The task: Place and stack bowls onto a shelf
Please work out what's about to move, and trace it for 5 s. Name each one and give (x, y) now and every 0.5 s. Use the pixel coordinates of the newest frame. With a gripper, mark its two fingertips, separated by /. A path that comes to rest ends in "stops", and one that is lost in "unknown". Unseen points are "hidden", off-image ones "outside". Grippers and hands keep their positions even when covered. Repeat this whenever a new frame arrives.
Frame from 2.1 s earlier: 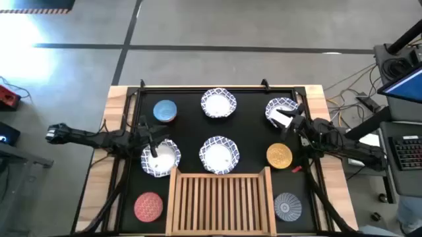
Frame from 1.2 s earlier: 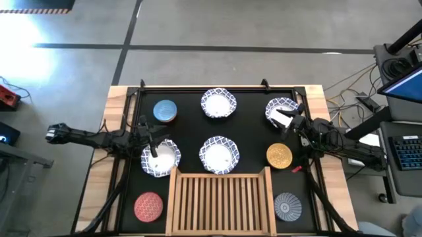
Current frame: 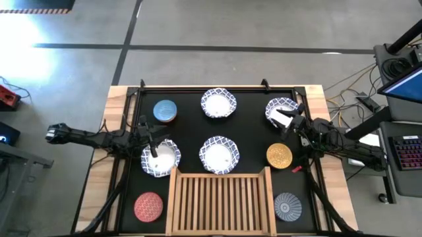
right gripper: (271, 118)/(276, 109) (271, 118)/(276, 109) (271, 118)/(276, 109) (271, 118)/(275, 109) (271, 117)/(275, 110) (271, 117)/(275, 110) (271, 116)/(276, 109) (273, 112)/(279, 107) (276, 109)/(281, 104) (278, 110)/(282, 104) (281, 113)/(283, 104)

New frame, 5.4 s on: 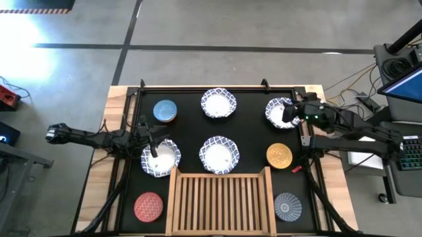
blue and white patterned bowl: (282, 113) (282, 113) (282, 113) (282, 113) (282, 113) (280, 114) (269, 115) (250, 116) (241, 137) (239, 165) (239, 174)
right gripper: (283, 116)/(284, 104) (278, 118)/(281, 109) (272, 121)/(278, 113) (268, 123)/(276, 117) (266, 123)/(274, 120) (268, 123)/(272, 121) (261, 125)/(263, 122) (247, 127)/(249, 125) (244, 147)/(245, 145) (246, 174)/(247, 171) (245, 182)/(246, 180)

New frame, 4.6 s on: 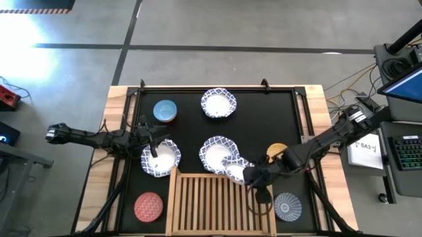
blue and white patterned bowl: (239, 170) (239, 175) (236, 184) (238, 194) (241, 201) (244, 204) (247, 207) stops
left gripper: (169, 136)/(167, 126) (169, 136)/(167, 126) (169, 136)/(167, 126) (169, 135)/(167, 126) (169, 135)/(167, 126) (169, 135)/(167, 126) (169, 134)/(167, 126) (166, 133)/(164, 125) (156, 148)/(160, 138) (148, 154)/(158, 149) (147, 156)/(157, 153)
right gripper: (246, 179)/(247, 176) (245, 183)/(246, 180) (244, 191)/(245, 188) (247, 200)/(248, 197) (246, 203)/(249, 199) (243, 200)/(248, 195) (239, 197)/(247, 192) (234, 167)/(241, 161) (235, 149)/(242, 142) (235, 142)/(241, 135) (235, 142)/(241, 135)

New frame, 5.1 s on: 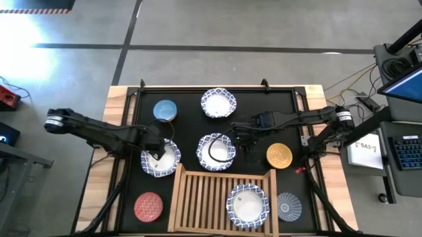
blue and white patterned bowl: (161, 158) (165, 157) (169, 156) (176, 135) (188, 121) (197, 122) (201, 120) (205, 120) (219, 124) (231, 152) (242, 186)
left gripper: (146, 157)/(157, 154) (151, 155)/(158, 153) (155, 154)/(158, 153) (163, 138)/(165, 137) (175, 128)/(177, 127) (184, 130)/(186, 128) (188, 130)/(190, 126) (194, 133)/(195, 120) (199, 132)/(201, 115) stops
right gripper: (235, 142)/(241, 135) (235, 142)/(241, 135) (235, 142)/(241, 135) (225, 137)/(229, 129) (211, 126)/(213, 115) (212, 119)/(213, 109) (214, 116)/(215, 112) (217, 115)/(218, 113) (229, 115)/(230, 113) (236, 139)/(237, 138) (241, 169)/(243, 171)

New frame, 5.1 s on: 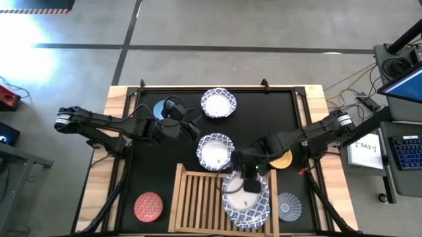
blue and white patterned bowl: (245, 193) (245, 207) (247, 207) stops
left gripper: (200, 134)/(202, 115) (198, 133)/(201, 115) (195, 132)/(199, 114) (193, 131)/(196, 113) (193, 132)/(196, 114) (193, 136)/(197, 120) (194, 142)/(200, 129) (196, 148)/(203, 137) (197, 152)/(204, 144) (198, 155)/(206, 150) (199, 158)/(207, 155)
right gripper: (243, 175)/(245, 177) (241, 190)/(243, 192) (241, 189)/(243, 191) (241, 188)/(245, 191) (237, 182)/(247, 186) (234, 162)/(244, 166) (232, 145)/(242, 146) (229, 127)/(239, 125) (232, 123)/(241, 120) (237, 123)/(244, 117) (240, 122)/(247, 116)

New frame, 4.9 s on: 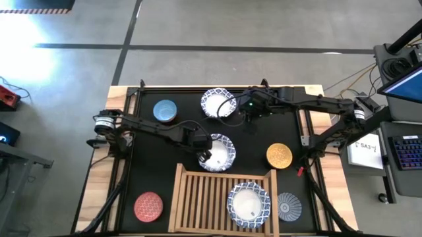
blue and white patterned bowl: (216, 153) (216, 155) (216, 156) (216, 158) (215, 156) (217, 147) (228, 138) (235, 136) (237, 133) (240, 148) (243, 162)
left gripper: (198, 158)/(207, 155) (200, 158)/(206, 155) (201, 158)/(205, 156) (202, 158)/(204, 157) (201, 157)/(204, 155) (204, 149)/(206, 147) (213, 140)/(215, 138) (219, 138)/(221, 136) (220, 140)/(222, 130) (217, 140)/(221, 129) (215, 141)/(219, 127)
right gripper: (240, 122)/(247, 116) (240, 122)/(247, 116) (240, 122)/(247, 116) (240, 122)/(247, 116) (240, 123)/(247, 116) (240, 124)/(246, 117) (239, 127)/(246, 118) (242, 124)/(245, 120) (244, 122)/(246, 120) (246, 135)/(248, 134) (247, 148)/(249, 148)

